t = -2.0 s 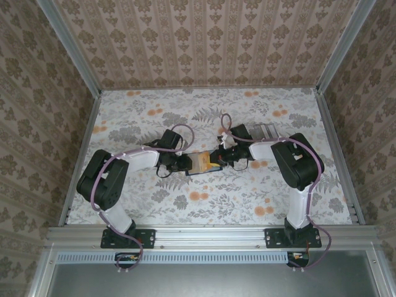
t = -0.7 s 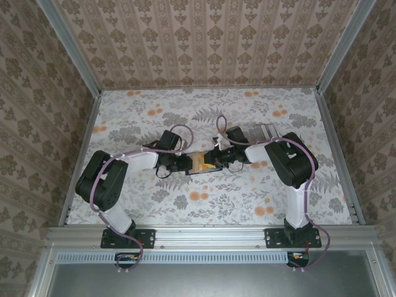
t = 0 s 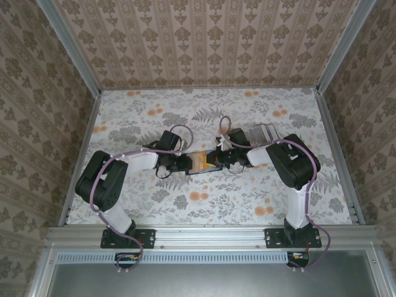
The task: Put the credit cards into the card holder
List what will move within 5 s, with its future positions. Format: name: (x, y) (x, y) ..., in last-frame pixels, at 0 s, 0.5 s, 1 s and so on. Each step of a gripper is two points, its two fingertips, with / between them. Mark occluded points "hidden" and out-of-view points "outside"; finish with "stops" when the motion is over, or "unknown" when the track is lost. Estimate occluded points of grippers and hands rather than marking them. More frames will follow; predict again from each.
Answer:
orange credit card: (200, 161) (195, 162) (194, 163) (197, 165) stops
robot's left gripper: (187, 168)/(191, 167) (184, 167)/(189, 167) (177, 165)/(182, 164) (179, 168)/(181, 168) (180, 168)/(181, 168) (180, 168)/(181, 168) (181, 168)/(182, 168) stops
robot's right gripper: (204, 162)/(204, 163) (199, 163)/(199, 163) (197, 164)/(200, 165) (202, 166)/(202, 166) (197, 167)/(197, 167) (199, 166)/(202, 167) (202, 166)/(203, 166) (199, 168)/(201, 168) (198, 169)/(200, 169) (206, 161)/(214, 160) (213, 166)/(224, 163)

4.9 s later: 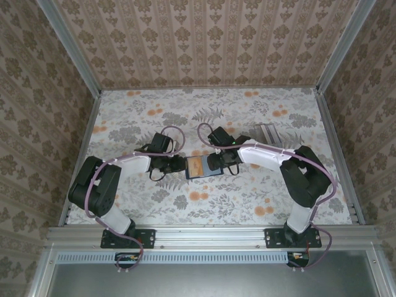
navy blue card holder: (204, 166) (201, 166) (196, 166) (190, 165) (187, 165) (185, 165) (185, 165) (185, 165) (183, 165) stops
robot's left gripper: (180, 168)/(184, 167) (181, 168)/(186, 167) (179, 166)/(183, 165) (185, 158)/(189, 157) (182, 156)/(187, 155) (174, 156)/(179, 154) (175, 158)/(180, 156) (175, 159)/(180, 158) (176, 162)/(182, 160) (180, 162)/(187, 161) (181, 162)/(187, 161)
robot's right gripper: (213, 164)/(224, 161) (214, 166)/(221, 163) (210, 166)/(215, 165) (196, 169)/(200, 169) (195, 167)/(201, 166) (197, 168)/(202, 161) (195, 167)/(198, 160) (194, 164)/(195, 162) (193, 166)/(194, 164) (192, 171)/(194, 168) (192, 179)/(193, 174)

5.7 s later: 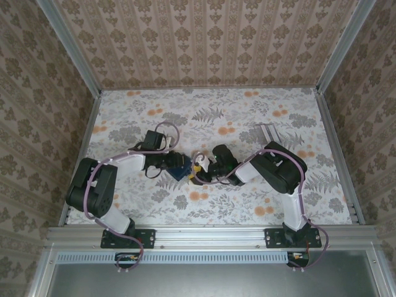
navy blue card holder: (180, 167) (180, 170) (180, 173) (178, 177) (176, 179) (174, 180) (174, 181) (177, 185) (180, 186) (182, 186) (185, 185)
robot's left gripper: (177, 163)/(182, 162) (176, 163)/(180, 162) (175, 165)/(179, 163) (174, 167)/(179, 166) (174, 170)/(178, 169) (169, 170)/(174, 169) (168, 174)/(173, 172) (171, 177)/(177, 176) (171, 176)/(177, 176) (171, 171)/(176, 171) (184, 185)/(186, 185)
robot's right gripper: (188, 177)/(191, 170) (186, 174)/(186, 174) (189, 183)/(189, 183) (188, 187)/(188, 181) (185, 191)/(185, 185) (181, 190)/(182, 184) (180, 187)/(180, 187) (184, 192)/(184, 192) (188, 194)/(188, 194) (188, 193)/(188, 193) (192, 193)/(192, 193)

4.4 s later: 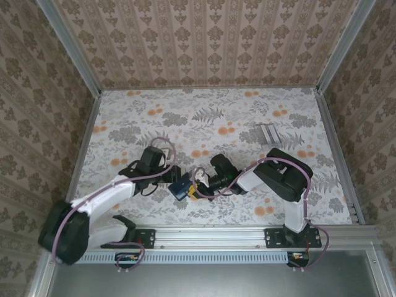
navy blue card holder: (181, 186) (184, 186) (186, 182) (188, 177) (189, 174) stops
robot's left gripper: (171, 173)/(179, 173) (181, 187)/(184, 187) (187, 180)/(189, 180) (187, 172)/(190, 172) (185, 173)/(190, 173) (184, 173)/(188, 173) stops
robot's right gripper: (189, 193)/(189, 193) (190, 193)/(190, 193) (196, 190)/(196, 188) (199, 187)/(199, 185) (200, 188)/(200, 184) (197, 187)/(196, 181) (195, 183)/(194, 179) (195, 181)/(196, 174) (193, 182)/(193, 178) (194, 176)/(194, 176) (193, 173)/(193, 173)

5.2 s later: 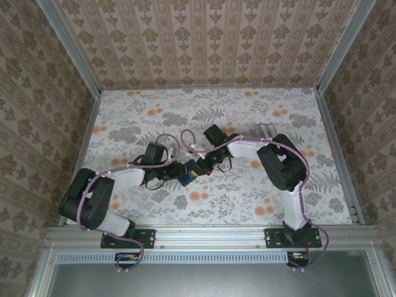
navy blue card holder: (189, 173) (189, 173) (189, 172) (188, 171) (189, 172) (191, 172) (197, 173) (202, 173) stops
robot's left gripper: (182, 173)/(185, 172) (183, 172)/(186, 171) (182, 171)/(185, 170) (179, 168)/(182, 167) (170, 166)/(178, 164) (175, 170)/(181, 167) (191, 183)/(196, 181) (189, 177)/(193, 174) (181, 173)/(186, 171) stops
robot's right gripper: (193, 174)/(193, 173) (192, 174)/(192, 174) (192, 174)/(192, 173) (192, 174)/(192, 174) (193, 163)/(202, 162) (211, 166)/(226, 173) (199, 166)/(210, 173) (207, 164)/(215, 166) (203, 173)/(211, 171) (203, 172)/(209, 170) (206, 171)/(207, 170)

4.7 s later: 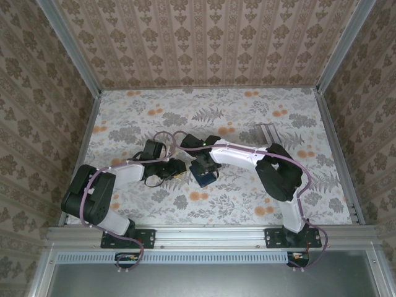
robot's left gripper: (182, 172)/(186, 170) (182, 172)/(186, 170) (188, 173)/(192, 171) (189, 172)/(192, 171) (189, 173)/(192, 171) (189, 173)/(192, 171) (180, 159)/(185, 155) (149, 134)/(169, 131) (126, 144)/(149, 145) (121, 143)/(142, 143) (122, 142)/(143, 142)
robot's right gripper: (204, 171)/(208, 169) (206, 170)/(207, 170) (205, 169)/(206, 168) (203, 170)/(204, 170) (203, 171)/(203, 171) (203, 172)/(203, 172) (198, 150)/(213, 149) (251, 131)/(275, 132) (263, 137)/(286, 137) stops

